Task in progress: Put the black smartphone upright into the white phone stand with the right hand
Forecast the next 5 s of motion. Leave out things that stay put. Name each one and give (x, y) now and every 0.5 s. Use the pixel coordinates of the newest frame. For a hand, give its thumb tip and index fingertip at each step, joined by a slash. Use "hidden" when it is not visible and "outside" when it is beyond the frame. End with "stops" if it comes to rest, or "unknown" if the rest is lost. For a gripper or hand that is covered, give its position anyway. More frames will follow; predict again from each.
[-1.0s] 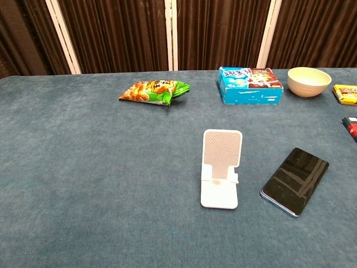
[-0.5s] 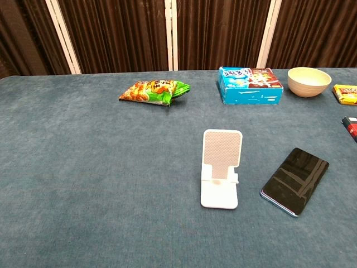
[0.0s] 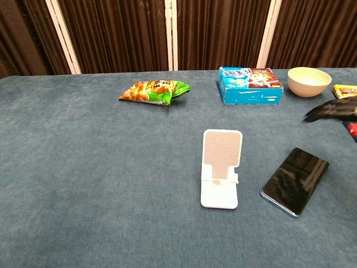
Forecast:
black smartphone: (295, 181) (295, 181) (295, 181) (296, 182) (307, 160) (308, 113) (274, 88) (232, 102) (232, 112) (230, 123) (229, 130)
white robot hand with black fingers: (356, 159)/(305, 120) (322, 189)/(255, 156) (325, 195)/(258, 173) (320, 191)/(264, 173) (330, 170)/(280, 152) (330, 121)/(281, 108) (290, 106)/(243, 94) (249, 131)/(200, 121) (247, 144)/(200, 135) (245, 155)/(199, 146) (244, 161)/(198, 154)

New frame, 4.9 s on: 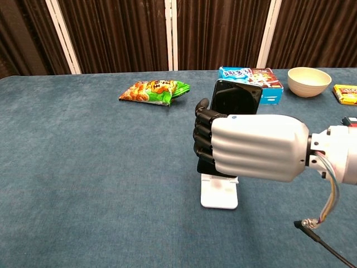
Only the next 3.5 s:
black smartphone: (229, 128) (230, 134) (234, 133) (240, 127) (233, 136) stops
white robot hand with black fingers: (244, 159)/(198, 152) (245, 166)/(199, 159) (249, 166)/(188, 156) (253, 160)/(186, 149) (258, 159)/(186, 146) (272, 145)/(192, 123) (298, 87)/(220, 56) outside

